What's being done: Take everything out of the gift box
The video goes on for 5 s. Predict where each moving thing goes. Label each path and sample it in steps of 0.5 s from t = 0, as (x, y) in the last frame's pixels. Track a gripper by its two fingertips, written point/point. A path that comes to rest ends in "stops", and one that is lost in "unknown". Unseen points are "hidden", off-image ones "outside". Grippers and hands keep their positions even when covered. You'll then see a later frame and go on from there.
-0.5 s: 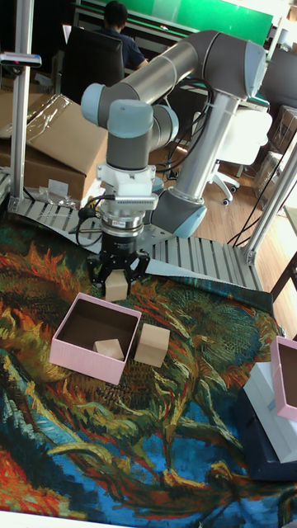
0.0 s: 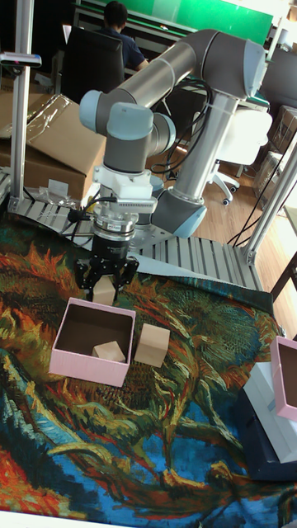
pink gift box: (93, 342) (93, 345) (93, 347) (93, 348) (93, 349) (93, 349) (93, 349) (93, 349) (94, 349) (97, 349) (99, 349)
small wooden block: (104, 291) (104, 301) (104, 310) (103, 314) (103, 314) (103, 314) hidden hidden hidden hidden (104, 315)
pale wooden cube: (108, 358) (109, 360) (110, 362) (110, 363) (110, 363) (110, 363) (110, 363) (110, 363) (111, 363) (115, 364) (119, 365)
black two-finger gripper: (90, 300)/(115, 300) (88, 303)/(114, 302) (87, 306)/(114, 305) (86, 310)/(114, 309) (84, 317)/(115, 316) (82, 324)/(115, 324) (82, 332)/(118, 330) (82, 339)/(123, 335) (86, 347)/(127, 342) (94, 357)/(130, 351) (103, 367)/(133, 360)

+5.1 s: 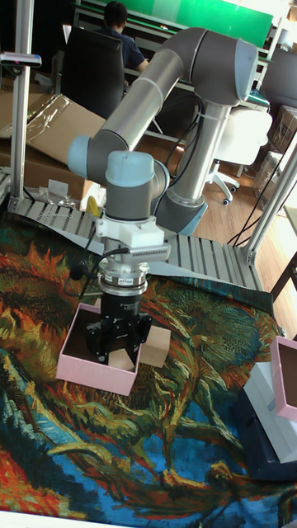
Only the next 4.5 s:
pale wooden cube: (119, 365) (127, 344) (134, 323) (142, 309) (155, 318) (168, 328) (165, 330) (163, 332) stops
black two-finger gripper: (104, 369)/(134, 362) (112, 347)/(141, 342) (120, 326)/(148, 321) (129, 311)/(156, 307) (141, 319)/(169, 316) (153, 327)/(182, 326) (148, 327)/(185, 324) (143, 326)/(187, 323) (138, 314)/(169, 312) (132, 298)/(145, 299)

